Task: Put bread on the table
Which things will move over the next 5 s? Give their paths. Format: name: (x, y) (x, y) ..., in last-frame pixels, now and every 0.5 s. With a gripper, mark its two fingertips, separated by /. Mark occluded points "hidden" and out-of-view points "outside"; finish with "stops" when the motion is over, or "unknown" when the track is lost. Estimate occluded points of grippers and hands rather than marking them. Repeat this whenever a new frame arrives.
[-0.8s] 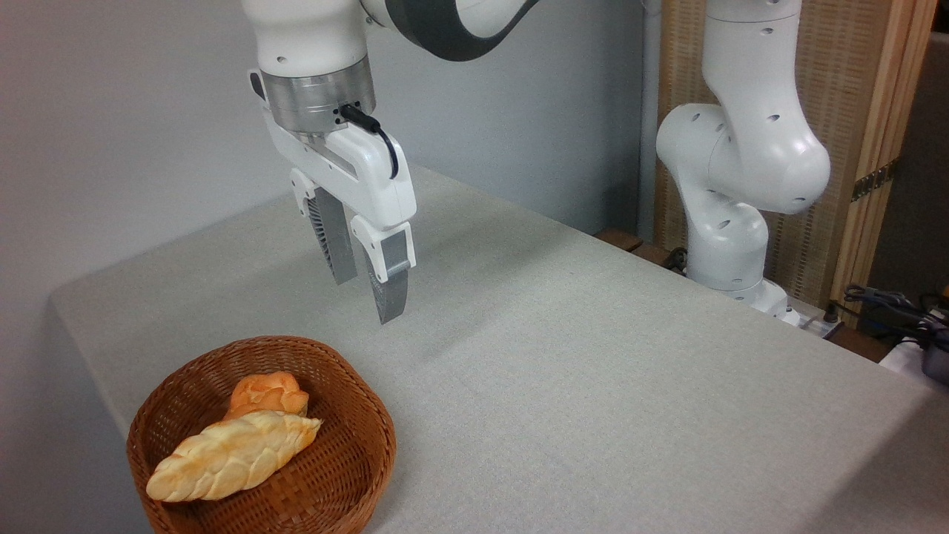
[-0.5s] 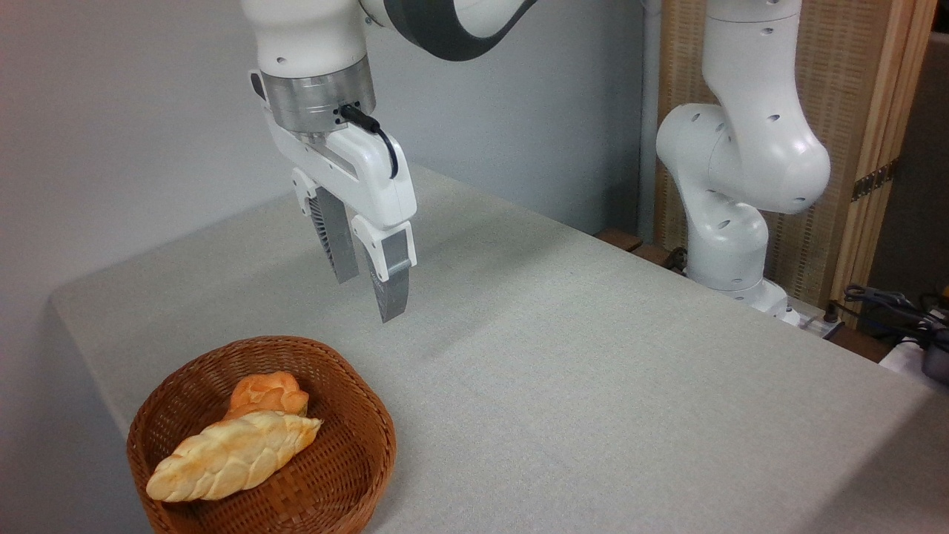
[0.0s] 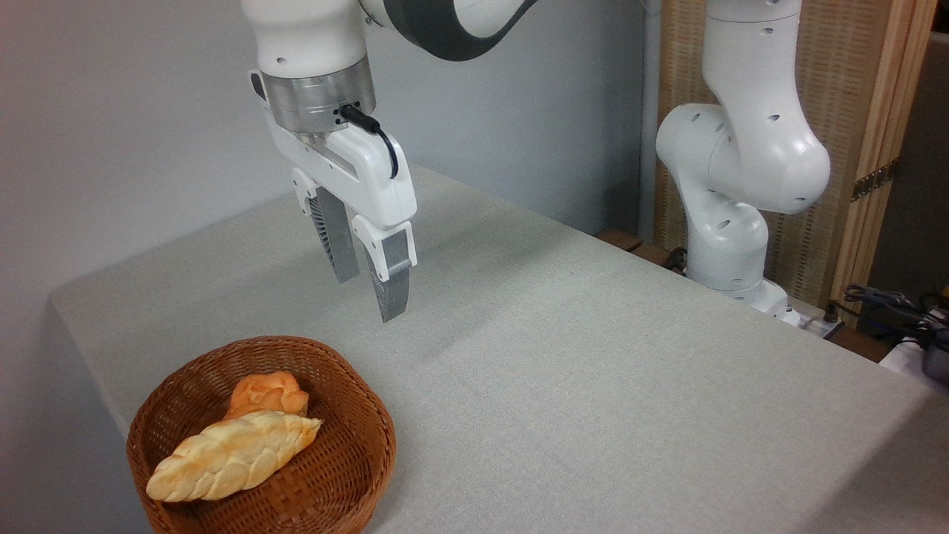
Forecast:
long braided bread: (233, 457) (233, 457) (233, 457) (233, 457) (233, 457) (233, 457) (233, 457) (233, 457) (233, 457) (227, 452) (235, 415)
robot gripper: (348, 277)/(393, 317) (348, 276)/(392, 315) (349, 276)/(392, 314) (350, 277)/(393, 316) (346, 278)/(389, 318) (336, 281)/(379, 322) (289, 317)/(332, 363) (237, 390)/(279, 442) (223, 427)/(264, 487) (220, 424)/(252, 477) (230, 387)/(252, 430)

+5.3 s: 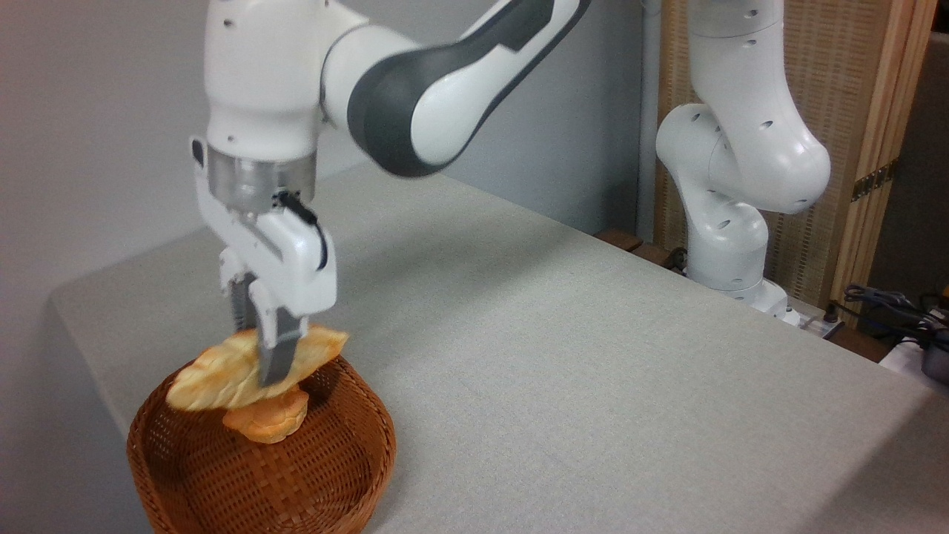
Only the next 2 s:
long braided bread: (255, 368) (363, 331) (413, 353) (394, 359) (397, 360)
robot gripper: (249, 341)/(273, 383) (351, 305)/(380, 340) (399, 314)/(432, 344) (373, 283)/(412, 317) (366, 270)/(409, 310)

